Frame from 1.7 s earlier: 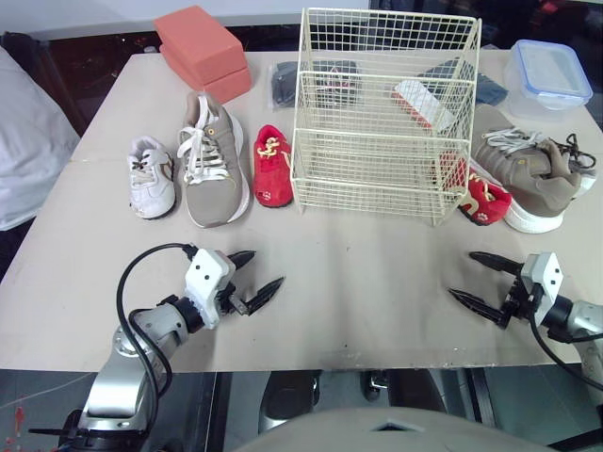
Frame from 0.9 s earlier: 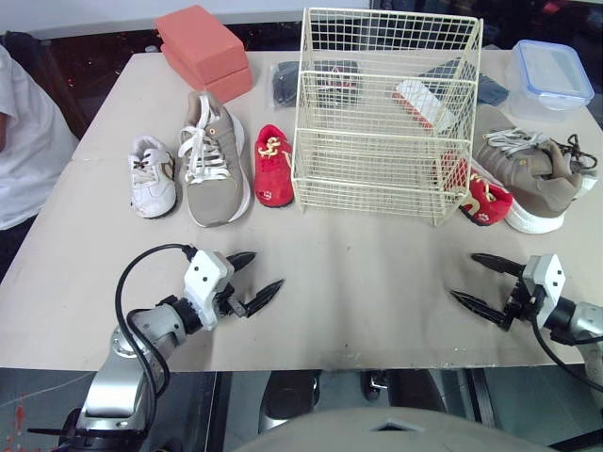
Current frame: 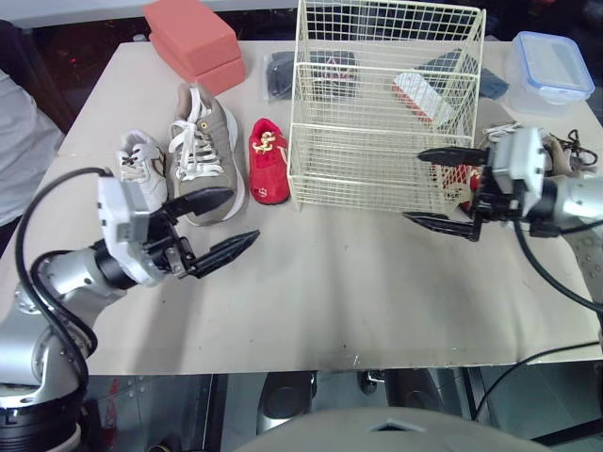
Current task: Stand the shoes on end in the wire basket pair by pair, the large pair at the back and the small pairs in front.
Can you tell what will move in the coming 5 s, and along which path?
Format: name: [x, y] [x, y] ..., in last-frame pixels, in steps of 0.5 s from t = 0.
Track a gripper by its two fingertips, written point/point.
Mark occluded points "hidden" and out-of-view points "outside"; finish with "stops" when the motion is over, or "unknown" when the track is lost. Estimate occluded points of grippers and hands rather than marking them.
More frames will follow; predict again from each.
large taupe sneaker: [521, 167] [519, 165] [517, 164] [516, 164] [516, 164] [516, 164] [516, 164] [516, 164] [519, 165] [516, 169] [545, 75]
left gripper: [234, 192]/[260, 232] [229, 188]/[257, 231] [225, 184]/[253, 230] [223, 182]/[250, 229] [222, 182]/[250, 229] [239, 165]/[268, 216] [260, 143]/[289, 200] [307, 140]/[328, 205] [309, 141]/[329, 206] [317, 143]/[334, 210] [310, 144]/[323, 208]
right gripper: [417, 155]/[402, 214] [397, 166]/[387, 204] [377, 177]/[372, 194] [373, 183]/[369, 196] [372, 186]/[369, 198] [424, 158]/[408, 186] [488, 123]/[457, 170] [590, 161]/[545, 183] [575, 169]/[539, 177] [562, 179]/[548, 184] outside

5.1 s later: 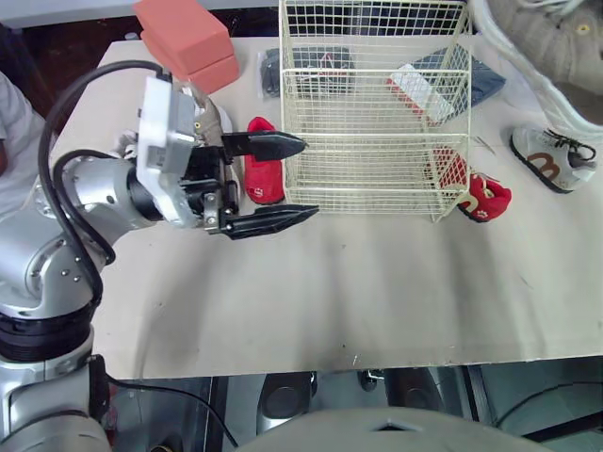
large taupe sneaker: [552, 52] [392, 169] [373, 211] [357, 244] [355, 245] [357, 218] [341, 229] [343, 234] [373, 203] [387, 150] [378, 133]
left gripper: [307, 145]/[319, 208] [251, 142]/[257, 199] [299, 162]/[302, 218] [338, 179]/[338, 233] [335, 184]/[339, 237] [318, 197]/[314, 256] [318, 193]/[323, 231] [323, 193]/[336, 218] [333, 181]/[353, 201] [335, 150]/[357, 166] [329, 139]/[346, 158]
right gripper: outside [492, 159]/[492, 185] [452, 188]/[461, 209] [418, 209]/[435, 228] [416, 207]/[432, 225] [416, 191]/[429, 208] [408, 192]/[420, 209] [418, 169]/[423, 215] [453, 138]/[444, 216] [461, 127]/[433, 171] [441, 100]/[407, 115]

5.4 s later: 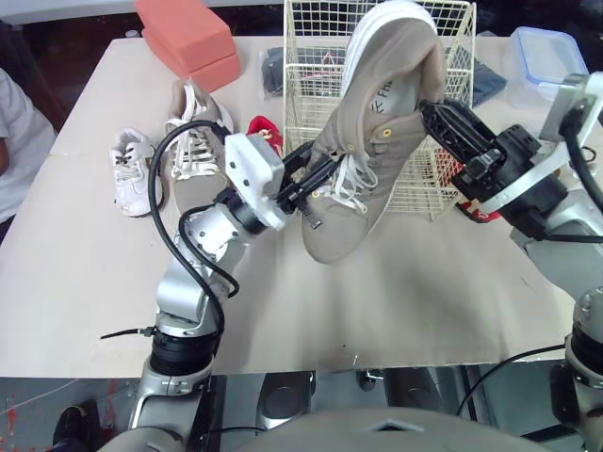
large taupe sneaker: [373, 133] [394, 102] [416, 64] [437, 27] [448, 15] [441, 42] [435, 58] stops
left gripper: [323, 139]/[342, 156] [337, 106]/[373, 162] [305, 88]/[341, 138] [272, 69]/[309, 114] [249, 62]/[286, 105] [239, 75]/[275, 119] [228, 82]/[263, 125] [214, 83]/[250, 121] [171, 102]/[208, 119] [152, 120]/[180, 120] [176, 126]/[186, 126]
right gripper: [438, 100]/[421, 105] [468, 45]/[451, 46] outside outside outside outside [515, 21]/[485, 30] [541, 40]/[476, 55] [462, 96]/[412, 133] [395, 142]/[361, 193] [386, 153]/[352, 203]

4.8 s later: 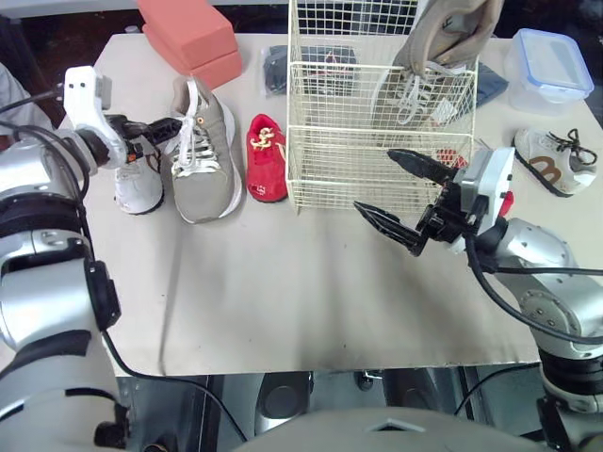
large taupe sneaker: [201, 154] [204, 153] [198, 157] [192, 160] [155, 113] [227, 34] [296, 2] [327, 14] [332, 33] [334, 48] [331, 55]
left gripper: [170, 125]/[182, 122] [187, 127]/[192, 131] [185, 134]/[188, 140] [178, 137]/[182, 143] [129, 89]/[133, 96] outside outside outside outside [298, 5]/[318, 9] [285, 21]/[330, 35]
right gripper: [387, 152]/[353, 202] [385, 154]/[351, 204] [386, 153]/[351, 204] [387, 150]/[351, 201] [388, 142]/[351, 192] [412, 117]/[370, 164] [446, 94]/[396, 137] [471, 80]/[414, 119] [485, 71]/[424, 108] [494, 66]/[430, 102] [500, 76]/[438, 112]

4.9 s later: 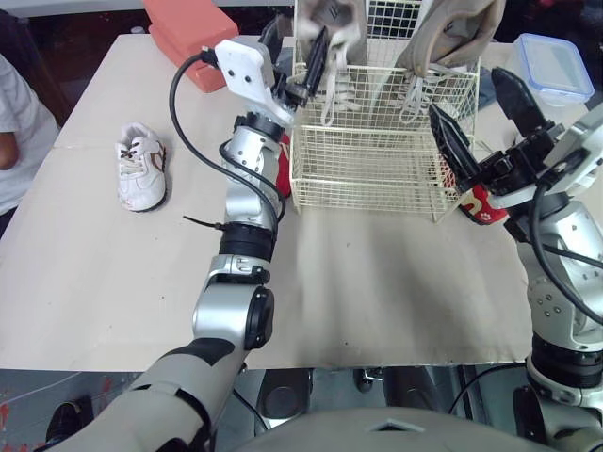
small red shoe: [472, 185] [472, 185] [472, 185] [472, 185] [504, 157] [579, 21] [422, 171] [366, 204] [360, 196] [370, 181] [380, 166]
left gripper: [282, 15]/[326, 26] [298, 47]/[345, 70] [338, 123]/[364, 168] [344, 150]/[363, 198] [350, 158]/[366, 206] [340, 151]/[356, 199] [319, 161]/[323, 214] [331, 180]/[332, 224] [343, 184]/[346, 217] [350, 175]/[355, 199] [357, 166]/[364, 182]
right gripper: [494, 67]/[431, 105] [525, 113]/[467, 139] [526, 195]/[484, 211] [504, 197]/[491, 205] [541, 179]/[532, 184] outside [456, 186]/[464, 203] [418, 191]/[426, 204] [403, 184]/[407, 194] [408, 168]/[407, 178] [413, 152]/[406, 161]

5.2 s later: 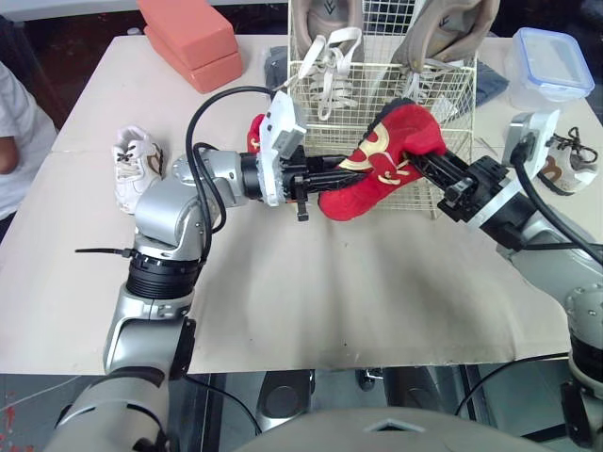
small red shoe: [384, 160] [410, 108] [449, 70] [458, 79] [448, 97] [437, 116] [436, 120] stops
small red shoe: [266, 161] [266, 161] [266, 161] [266, 161] [266, 161] [266, 161] [254, 149] [240, 133] [226, 117] [212, 102] [237, 36]
left gripper: [360, 162]/[367, 175] [343, 146]/[359, 179] [327, 122]/[351, 163] [306, 107]/[335, 146] [276, 99]/[308, 131] [245, 90]/[281, 116] [229, 87]/[258, 108] [217, 85]/[238, 101] [204, 84]/[217, 95] [191, 82]/[196, 89] [179, 0]/[190, 0]
right gripper: [415, 146]/[406, 154] [446, 94]/[435, 102] [490, 55]/[477, 63] [501, 68]/[480, 83] [494, 97]/[462, 121] [488, 125]/[444, 158] [475, 137]/[430, 175] [461, 145]/[418, 186] [447, 152]/[406, 198] [432, 160]/[394, 209] [443, 137]/[401, 188]

